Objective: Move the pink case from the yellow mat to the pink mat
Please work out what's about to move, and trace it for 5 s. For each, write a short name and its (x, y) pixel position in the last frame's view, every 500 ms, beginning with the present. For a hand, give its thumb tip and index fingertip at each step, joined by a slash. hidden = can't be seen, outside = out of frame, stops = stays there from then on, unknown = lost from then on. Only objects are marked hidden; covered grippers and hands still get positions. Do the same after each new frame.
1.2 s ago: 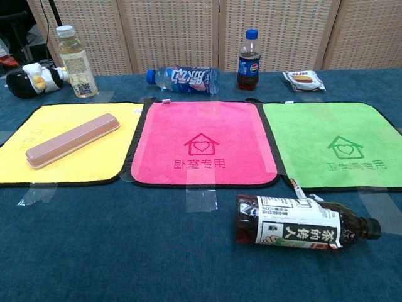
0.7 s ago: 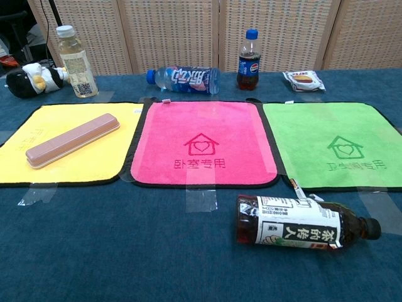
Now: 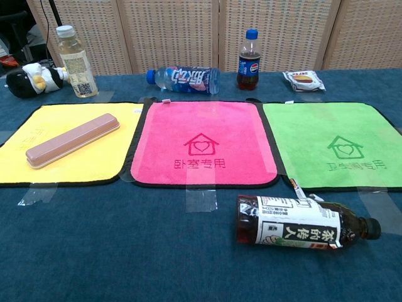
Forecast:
pink case: (73, 140) (73, 140) (73, 140) (73, 140) (73, 140) (73, 140) (74, 140) (80, 138) (95, 134) (108, 131) (115, 130)
five-fingered robot hand: outside outside outside (5, 119)/(9, 106) (14, 133)/(17, 120) (22, 133)/(24, 120) (37, 136)/(39, 122) (58, 139)/(58, 123) (80, 139)/(79, 119) (103, 140)/(100, 116) (117, 136)/(112, 110)

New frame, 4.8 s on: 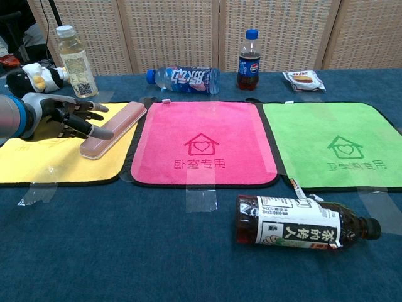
pink case: (114, 130) (117, 130) (134, 129) (152, 129) (165, 129) (181, 131) (190, 132) stops
five-fingered robot hand: (112, 135)/(108, 110) (124, 136)/(117, 111) (143, 139)/(135, 112) (162, 141)/(154, 112) (177, 143)/(168, 112) (195, 145)/(186, 113) (199, 131)/(190, 99) (152, 100)/(151, 56) (38, 73)/(33, 22) outside outside

